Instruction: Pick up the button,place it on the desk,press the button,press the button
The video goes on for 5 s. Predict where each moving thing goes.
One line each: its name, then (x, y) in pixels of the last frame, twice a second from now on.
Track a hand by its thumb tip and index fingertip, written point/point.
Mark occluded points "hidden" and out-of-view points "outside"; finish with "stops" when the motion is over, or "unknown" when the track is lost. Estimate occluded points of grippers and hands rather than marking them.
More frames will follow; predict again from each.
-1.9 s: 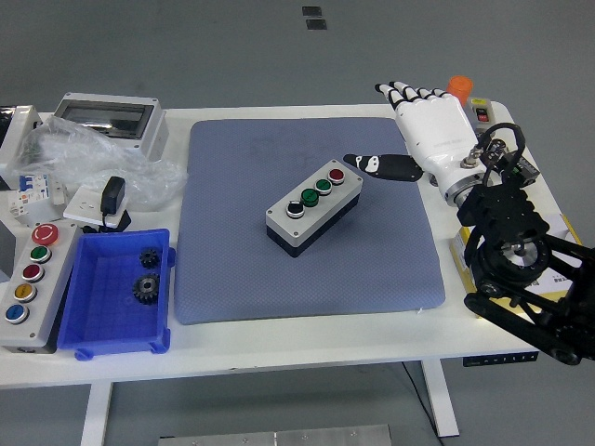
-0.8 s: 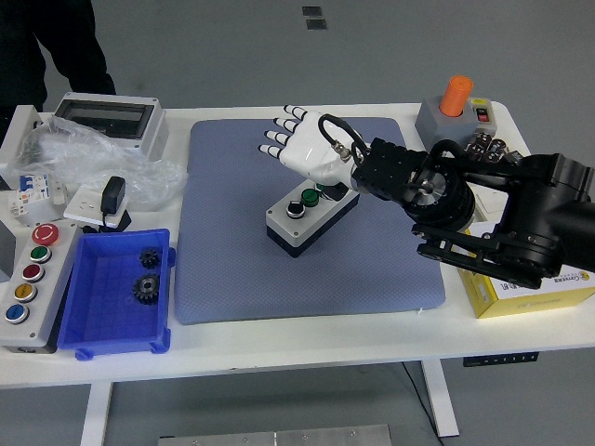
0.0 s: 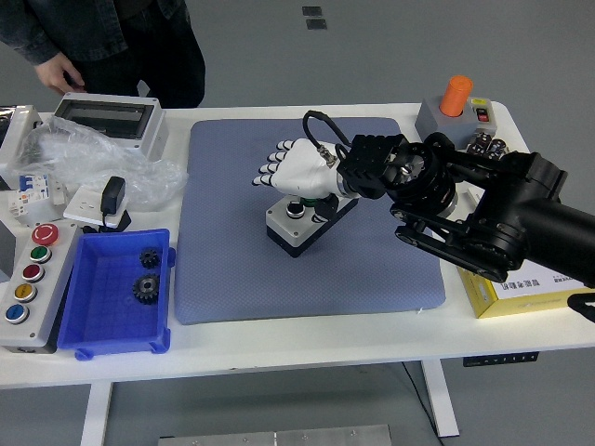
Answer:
grey four-button control box: (314, 207) (314, 207) (314, 207) (318, 210) (316, 209) (313, 210) (310, 203) (301, 195) (305, 193) (309, 195) (308, 201)
white five-fingered robot hand: (313, 219)/(253, 182) (319, 229)/(265, 190) (309, 239)/(253, 204) (312, 242)/(269, 216) (309, 243)/(267, 217) (306, 242)/(263, 216) (304, 235)/(261, 207) (292, 224)/(251, 193) (294, 219)/(255, 188) (297, 221)/(258, 190) (292, 227)/(254, 195)
human hand on the left: (83, 84)/(77, 93) (84, 77)/(82, 86) (115, 68)/(114, 76) (102, 72)/(100, 81) (100, 77)/(97, 85) (142, 80)/(140, 88) (134, 79)/(132, 88) (128, 79)/(127, 87) stops
human hand on the right: outside (241, 26)/(241, 33) (259, 38)/(261, 44) (269, 54)/(272, 60) (286, 86)/(288, 93) (300, 84)/(307, 88) (297, 84)/(302, 90) (293, 86)/(297, 92) stops

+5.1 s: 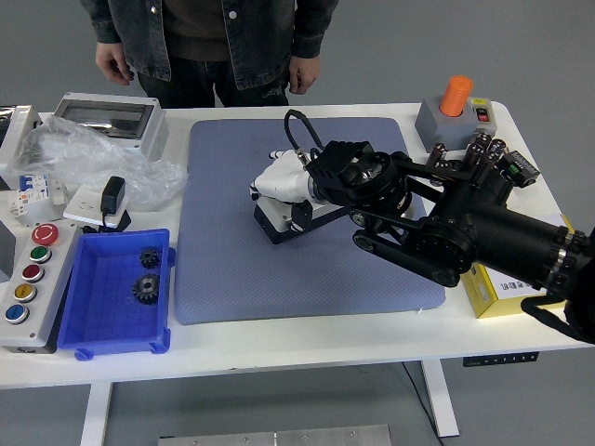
grey four-button control box: (308, 202) (315, 213) (331, 207) (340, 193) (331, 195) (319, 205) (322, 214) (320, 218) stops
white five-fingered robot hand: (291, 228)/(253, 196) (293, 238)/(259, 205) (300, 225)/(277, 188) (305, 207)/(291, 166) (294, 208)/(282, 167) (281, 220)/(267, 179) (283, 228)/(268, 189) (276, 236)/(262, 193) (253, 238)/(251, 172) (237, 214)/(236, 133) (285, 215)/(279, 142)
human hand on the left: (130, 77)/(128, 85) (130, 76)/(128, 84) (129, 77)/(128, 84) (129, 77)/(128, 85) (129, 77)/(128, 85) (130, 77)/(128, 85) (131, 77)/(129, 85) (132, 77)/(130, 84) (130, 68)/(128, 75) (117, 35)/(114, 43) outside
human hand on the right: (292, 87)/(296, 94) (292, 87)/(296, 94) (292, 87)/(296, 94) (292, 87)/(296, 94) (292, 87)/(296, 94) (292, 87)/(296, 94) (292, 87)/(296, 94) (292, 87)/(296, 94) (288, 88)/(293, 94) (222, 81)/(230, 89) (78, 52)/(86, 61)

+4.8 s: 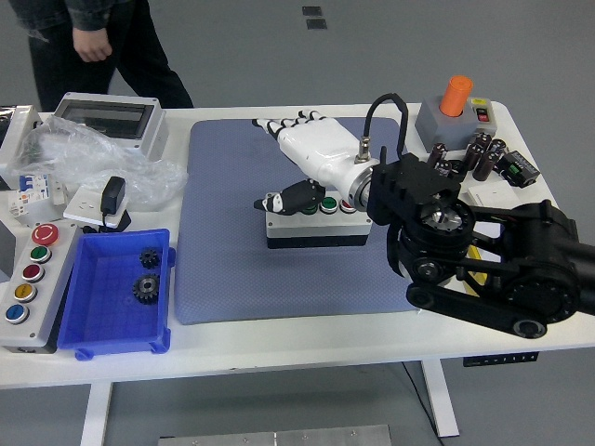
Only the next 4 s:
white five-fingered robot hand: (255, 204)/(253, 122) (330, 230)/(319, 173) (364, 229)/(348, 194) (370, 227)/(353, 199) (376, 204)/(358, 173) (381, 161)/(370, 125) (411, 130)/(429, 96) (489, 129)/(501, 92) (534, 153)/(531, 90)

